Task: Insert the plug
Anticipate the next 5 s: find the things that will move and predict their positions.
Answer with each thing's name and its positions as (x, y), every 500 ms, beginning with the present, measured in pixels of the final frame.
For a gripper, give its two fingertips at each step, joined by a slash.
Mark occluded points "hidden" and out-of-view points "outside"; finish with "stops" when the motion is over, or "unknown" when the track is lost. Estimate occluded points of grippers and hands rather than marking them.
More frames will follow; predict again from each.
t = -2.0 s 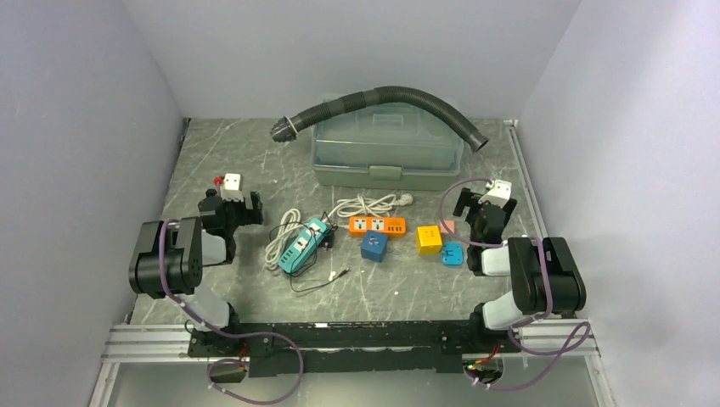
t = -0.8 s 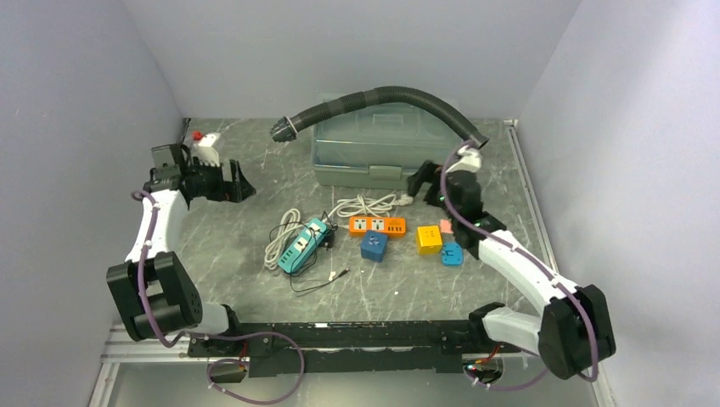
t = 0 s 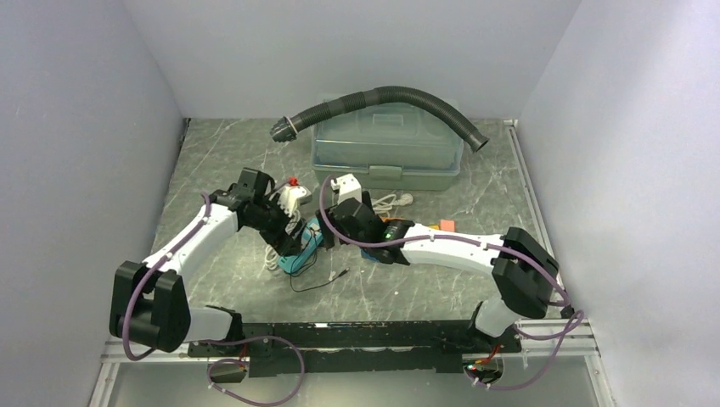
teal power strip: (304, 245) (304, 246) (289, 229) (274, 211) (277, 188) (288, 196) (293, 207) (296, 198) (311, 183) (317, 173) (304, 182)
robot's left gripper: (285, 234)/(300, 252) (291, 240)/(305, 258) (290, 231)/(298, 245) (268, 204)/(275, 221) (270, 169)/(278, 188) (283, 187)/(290, 205) (286, 199)/(292, 218) (283, 191)/(292, 216) (264, 182)/(276, 201) (259, 184)/(279, 211) (270, 160)/(291, 195)
robot's right gripper: (325, 229)/(354, 217) (357, 236)/(387, 228) (365, 233)/(396, 226) (364, 230)/(395, 224) (365, 223)/(396, 218) (350, 210)/(378, 192) (324, 217)/(340, 192) (329, 188)/(329, 187) (352, 169)/(353, 169) (361, 158)/(361, 157) (342, 166)/(342, 166)

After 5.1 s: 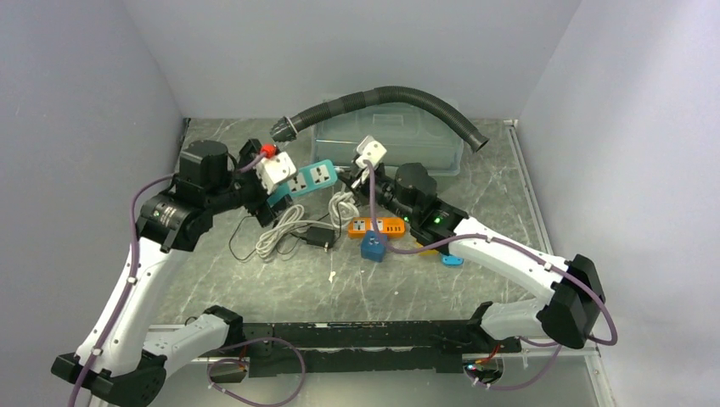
teal power strip: (302, 183) (293, 236) (285, 270) (278, 290) (271, 292) (272, 289) stops
orange power strip: (377, 227) hidden (377, 227) (377, 227) (377, 227) (377, 227) (376, 227) (377, 212) (389, 157) (419, 153) (421, 160)
black plug adapter with cable: (321, 237) (318, 236) (316, 233) (316, 233) (316, 233) (316, 233) (316, 232) (320, 228) (337, 214) (355, 208) (366, 204)
robot's left gripper: (271, 167)/(291, 202) (273, 222)/(281, 252) (272, 268)/(272, 287) (263, 289)/(261, 307) (260, 271)/(256, 304) (268, 218)/(277, 253) (269, 208)/(283, 242) (268, 200)/(285, 233) stops
robot's right gripper: (338, 172)/(338, 172) (330, 224)/(330, 224) (325, 272)/(336, 254) (354, 230)/(378, 212) (364, 214)/(386, 197) (355, 232)/(368, 210) (356, 239)/(364, 222) (358, 212)/(366, 199) (368, 145)/(383, 133) (410, 128)/(431, 122) (411, 155)/(431, 149)

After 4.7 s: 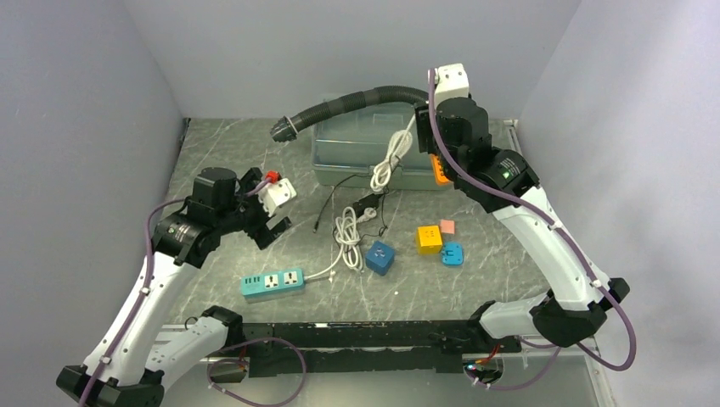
teal power strip: (272, 284) (272, 284) (272, 284) (272, 284) (272, 284) (272, 284) (271, 284) (270, 283) (267, 275) (265, 261) (263, 260)
orange power strip: (434, 152) (408, 168) (393, 175) (394, 174) (403, 178) (426, 175) (422, 166) (388, 187) (403, 191) (420, 182) (445, 186)
black plug adapter with cable: (364, 205) (367, 203) (371, 201) (371, 200) (373, 200) (374, 202) (369, 193) (351, 191) (319, 184) (303, 174) (305, 177)
robot's left gripper: (266, 195)/(285, 227) (290, 197)/(307, 227) (330, 199)/(347, 221) (354, 183)/(374, 197) (365, 188)/(365, 189) (351, 175)/(351, 175) (338, 134)/(338, 134) (323, 117)/(323, 117) (288, 82)/(288, 82) (267, 74)/(267, 74) (265, 88)/(265, 88)
robot's right gripper: (427, 125)/(449, 121) (391, 153)/(410, 149) (374, 158)/(393, 154) (377, 157)/(395, 153) (384, 163)/(402, 159) (409, 161)/(427, 158) (406, 144)/(424, 140) (358, 174)/(375, 167) (379, 180)/(396, 172) (402, 162)/(422, 158) (435, 157)/(456, 157)

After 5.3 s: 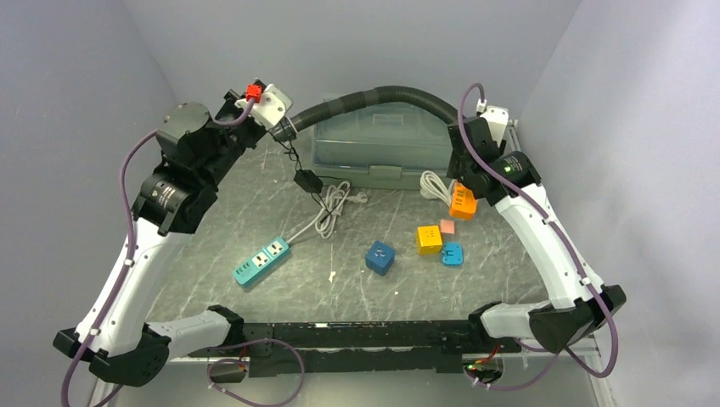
teal power strip: (262, 262) (262, 262) (262, 262) (262, 262) (261, 261) (248, 266) (227, 281) (226, 286) stops
orange power strip: (465, 191) (441, 199) (398, 209) (380, 224) stops
black plug adapter with cable: (308, 181) (294, 199) (294, 206) (291, 218) (297, 204) (284, 194) (270, 200) (276, 205) (287, 210) stops
robot's left gripper: (262, 95)/(262, 95) (262, 103)/(262, 103) (261, 119)/(261, 119) (263, 134)/(263, 134) (261, 119)/(261, 119) (241, 74)/(241, 74) (248, 85)/(248, 85) (250, 87)/(250, 87) (254, 112)/(254, 112) (256, 114)/(256, 114) (266, 117)/(266, 117)
robot's right gripper: (462, 167)/(482, 172) (443, 187)/(457, 198) (396, 198)/(407, 209) (379, 204)/(399, 218) (338, 193)/(359, 187) (313, 201)/(330, 183) (284, 215)/(297, 192) (280, 215)/(281, 214) (306, 209)/(311, 204) (320, 214)/(321, 214) (311, 223)/(311, 223)

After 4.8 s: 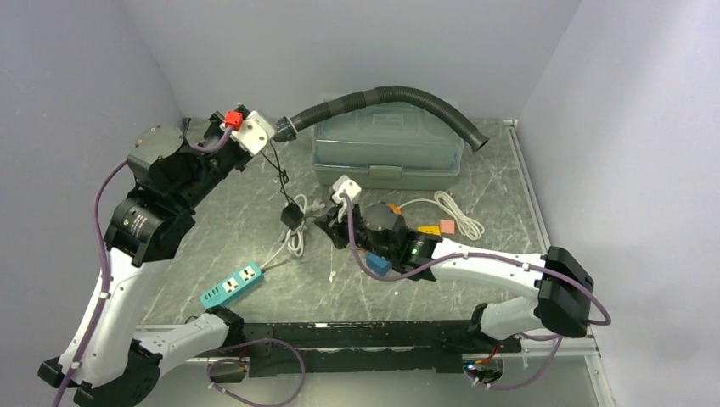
black plug adapter with cable: (292, 216) (285, 206) (281, 199) (295, 190) (288, 182) (289, 197) (284, 203) (287, 207) (295, 210) (309, 213) (315, 215)
robot's left gripper: (260, 115)/(260, 115) (270, 118)/(270, 118) (262, 101)/(262, 101) (247, 73)/(247, 73) (244, 69)/(244, 69) (240, 73)/(240, 73) (250, 101)/(250, 101) (253, 114)/(253, 114) (265, 141)/(265, 141) (247, 183)/(247, 183) (249, 230)/(252, 234)
robot's right gripper: (316, 219)/(316, 219) (288, 211)/(288, 211) (297, 279)/(311, 254) (308, 223)/(329, 203) (291, 231)/(307, 216) (304, 222)/(304, 222) (311, 144)/(311, 144) (341, 115)/(341, 115) (355, 122)/(355, 122) (338, 173)/(338, 173) (334, 200)/(341, 194)

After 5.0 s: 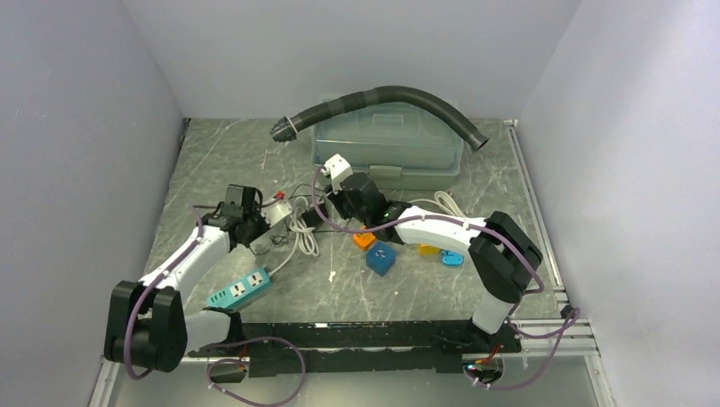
teal power strip: (238, 290) (238, 290) (238, 290) (238, 290) (248, 281) (269, 260) (277, 255) stops
black plug adapter with cable: (315, 215) (316, 215) (316, 214) (316, 214) (319, 213) (326, 210) stops
dark blue cube socket: (380, 257) (380, 257) (380, 257) (380, 257) (380, 257) (380, 257) (380, 257) (380, 257) (380, 257) (378, 257) (344, 238)
robot's left gripper: (250, 229)/(252, 232) (235, 192)/(257, 215) (207, 180)/(235, 197) (199, 174)/(229, 188) (196, 169)/(227, 182) (198, 170)/(228, 182) (200, 170)/(230, 182) (206, 172)/(235, 186) (219, 177)/(244, 194) (225, 177)/(248, 195) (244, 176)/(260, 204)
robot's right gripper: (335, 199)/(341, 194) (323, 205)/(347, 183) (285, 265)/(291, 240) (276, 284)/(279, 256) (276, 285)/(279, 261) (301, 261)/(302, 258) (314, 266)/(319, 257) (321, 245)/(342, 218) (372, 268)/(398, 250) (375, 264)/(392, 254) (353, 248)/(368, 232)

